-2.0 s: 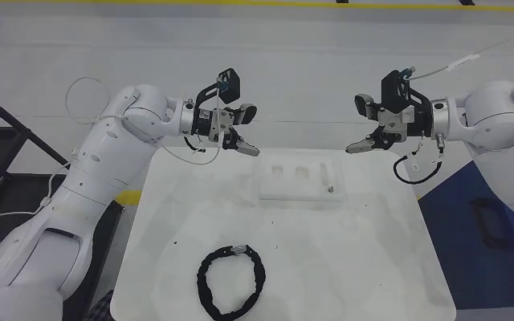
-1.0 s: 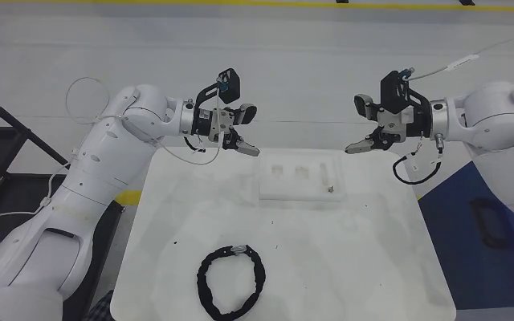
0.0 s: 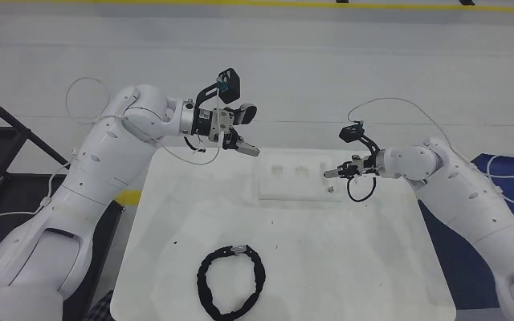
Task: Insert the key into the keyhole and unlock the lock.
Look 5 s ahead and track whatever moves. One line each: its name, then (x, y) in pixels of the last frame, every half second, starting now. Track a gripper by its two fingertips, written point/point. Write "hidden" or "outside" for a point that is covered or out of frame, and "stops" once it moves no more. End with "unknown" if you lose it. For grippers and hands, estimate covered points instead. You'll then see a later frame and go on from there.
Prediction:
small metal key: (331, 189) (331, 189) (331, 189) (331, 189) (331, 189) (330, 189) (329, 188) (327, 181) (321, 171) (319, 166) (318, 165)
left gripper: (259, 153)/(255, 108) (259, 153)/(255, 108) (259, 153)/(255, 108) (259, 153)/(255, 108) (259, 153)/(255, 108) (259, 153)/(255, 108) (259, 153)/(255, 108) (259, 153)/(255, 108) (259, 153)/(255, 108) (258, 167)/(257, 122) (258, 189)/(259, 145)
right gripper: (324, 175)/(353, 156) (320, 176)/(351, 161) (317, 181)/(347, 170) (314, 189)/(342, 181) (320, 188)/(339, 184) (325, 188)/(334, 186) (327, 187)/(332, 185) (325, 180)/(329, 177) (321, 170)/(325, 166) (319, 166)/(324, 161) (319, 165)/(324, 160)

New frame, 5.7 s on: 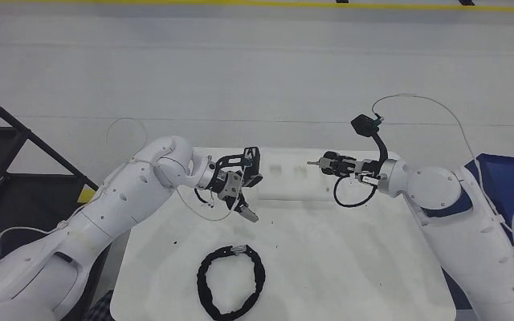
black sleeved chain lock: (231, 282) (231, 282) (231, 282) (231, 282) (231, 282) (231, 282) (231, 282) (231, 282) (231, 282) (231, 280) (234, 267)
left gripper: (257, 221)/(262, 177) (260, 224)/(266, 180) (259, 231)/(266, 186) (243, 250)/(252, 203) (229, 265)/(243, 220) (232, 265)/(244, 220) (233, 270)/(241, 225) (234, 277)/(237, 233) (237, 264)/(238, 234) (239, 246)/(240, 239) (244, 232)/(244, 224)

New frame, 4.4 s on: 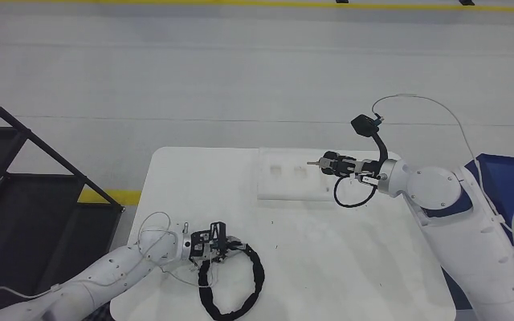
small metal key: (318, 163) (318, 163) (314, 174) (311, 185) (311, 188) (313, 191) (315, 197) (309, 200) (308, 195) stops
black sleeved chain lock: (231, 282) (230, 271) (249, 248) (268, 226) (270, 226) (274, 223) (281, 214) (287, 217) (289, 215) stops
left gripper: (239, 249)/(240, 242) (240, 234)/(241, 227) (258, 222)/(259, 214) (276, 210)/(276, 201) (279, 209)/(279, 200) (283, 207)/(283, 198) (289, 204)/(290, 195) (297, 203)/(297, 194) stops
right gripper: (319, 163)/(324, 158) (319, 163)/(324, 158) (315, 174)/(319, 168) (311, 185)/(315, 177) (311, 187)/(315, 180) (313, 190)/(317, 183) (313, 197)/(317, 189) (308, 200)/(311, 192) (308, 195)/(311, 187) stops

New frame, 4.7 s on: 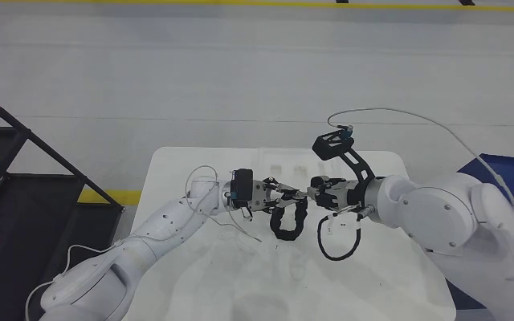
small metal key: (308, 193) (307, 193) (306, 192) (305, 189) (306, 185) (307, 177) (308, 178) (307, 183) (306, 188) (305, 193) (304, 195)
left gripper: (299, 200)/(299, 191) (300, 200)/(300, 191) (302, 200)/(302, 191) (302, 198)/(301, 190) (300, 196)/(297, 187) (298, 191)/(295, 180) (298, 192)/(294, 180) (298, 197)/(295, 185) (298, 200)/(295, 187) stops
right gripper: (308, 193)/(311, 185) (307, 192)/(311, 185) (305, 191)/(309, 185) (291, 187)/(315, 169) (292, 203)/(318, 166) (300, 218)/(316, 173) (300, 223)/(315, 168) (301, 223)/(312, 167) (301, 221)/(308, 173) (301, 219)/(304, 178) (302, 201)/(302, 191)

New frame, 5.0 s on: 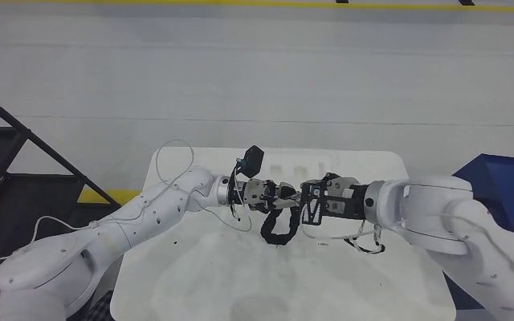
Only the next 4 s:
small metal key: (304, 195) (306, 197) (307, 200) (301, 211) (296, 224) (296, 239) (298, 236) (299, 233) (300, 231)
black sleeved chain lock: (281, 220) (284, 223) (284, 223) (286, 230) (287, 236) stops
left gripper: (298, 204)/(295, 191) (300, 206)/(298, 194) (300, 209)/(299, 197) (289, 217)/(289, 206) (280, 226)/(282, 212) (279, 229)/(282, 199) (271, 196)/(272, 158) (263, 164)/(262, 117) (258, 144)/(256, 92)
right gripper: (302, 201)/(302, 191) (304, 197)/(306, 190) (304, 199)/(306, 192) (309, 203)/(326, 178) (314, 207)/(342, 165) (318, 203)/(344, 155) (323, 183)/(345, 133) (329, 162)/(346, 112) (333, 150)/(346, 100)

